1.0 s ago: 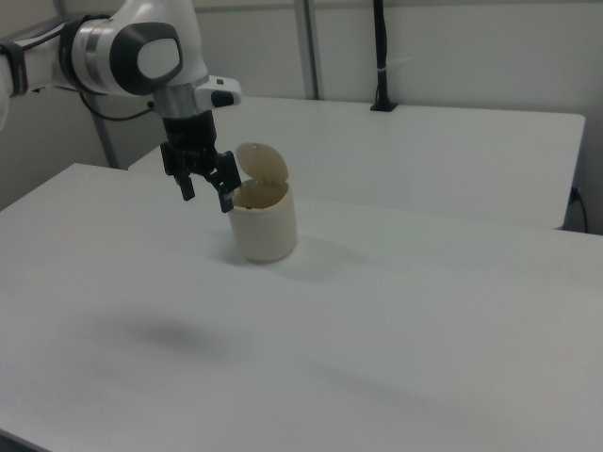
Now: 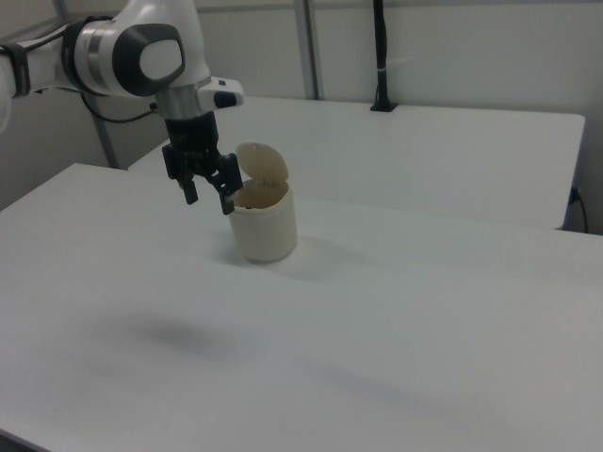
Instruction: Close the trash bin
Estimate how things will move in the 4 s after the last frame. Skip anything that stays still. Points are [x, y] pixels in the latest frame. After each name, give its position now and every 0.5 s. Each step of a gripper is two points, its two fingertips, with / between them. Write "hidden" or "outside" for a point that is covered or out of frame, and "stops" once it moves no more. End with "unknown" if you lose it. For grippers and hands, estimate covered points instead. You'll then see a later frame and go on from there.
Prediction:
cream trash bin lid: [262, 163] [262, 163] [262, 163] [262, 164] [260, 176] [259, 188] [258, 194] stops
gripper: [230, 211]/[195, 201] [230, 205]/[223, 204] [251, 156]/[251, 156] [263, 119]/[262, 119] [262, 135]/[261, 135] [251, 179]/[251, 178] [251, 199]/[251, 199] [247, 200]/[241, 199] [220, 202]/[183, 193]

